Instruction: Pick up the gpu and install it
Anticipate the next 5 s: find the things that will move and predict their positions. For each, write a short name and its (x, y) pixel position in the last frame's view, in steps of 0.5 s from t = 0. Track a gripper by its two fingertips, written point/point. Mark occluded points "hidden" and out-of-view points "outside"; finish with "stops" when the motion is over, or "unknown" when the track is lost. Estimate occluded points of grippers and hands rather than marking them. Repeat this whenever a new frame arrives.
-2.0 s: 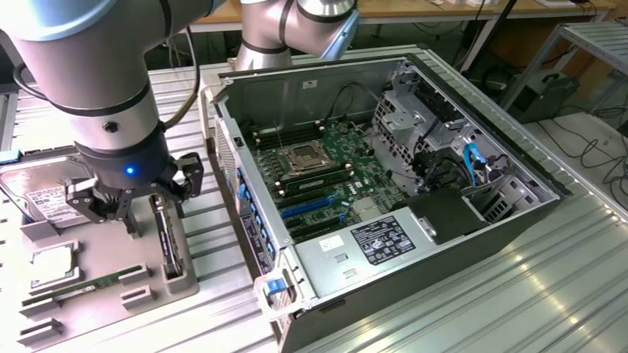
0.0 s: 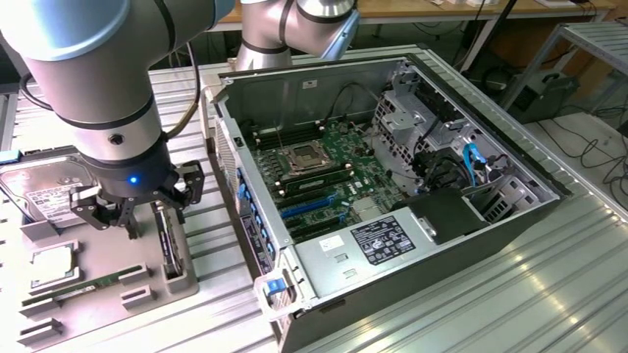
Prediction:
gripper: (179, 220)/(137, 232) (180, 221)/(137, 233) (181, 223)/(139, 235) (183, 224)/(141, 236) (183, 225)/(141, 237) (183, 226)/(142, 238) (183, 226)/(142, 238) (183, 227)/(143, 240) (184, 228)/(143, 241) (179, 231)/(149, 240) (179, 231)/(149, 240)

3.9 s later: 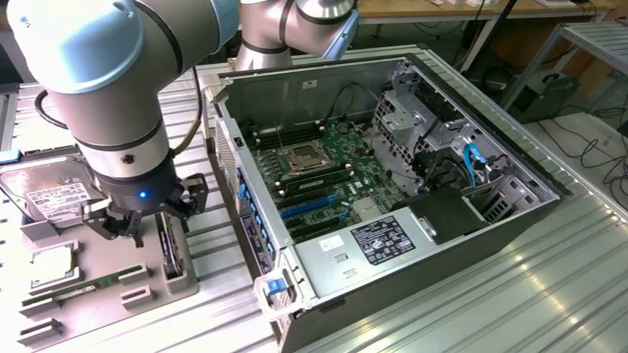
gripper: (184, 228)/(143, 241) (179, 231)/(148, 240) (179, 231)/(149, 240) (179, 231)/(149, 240) (179, 230)/(149, 239) (180, 230)/(150, 239) (178, 231)/(155, 238) (178, 231)/(155, 238) (175, 232)/(158, 238) stops

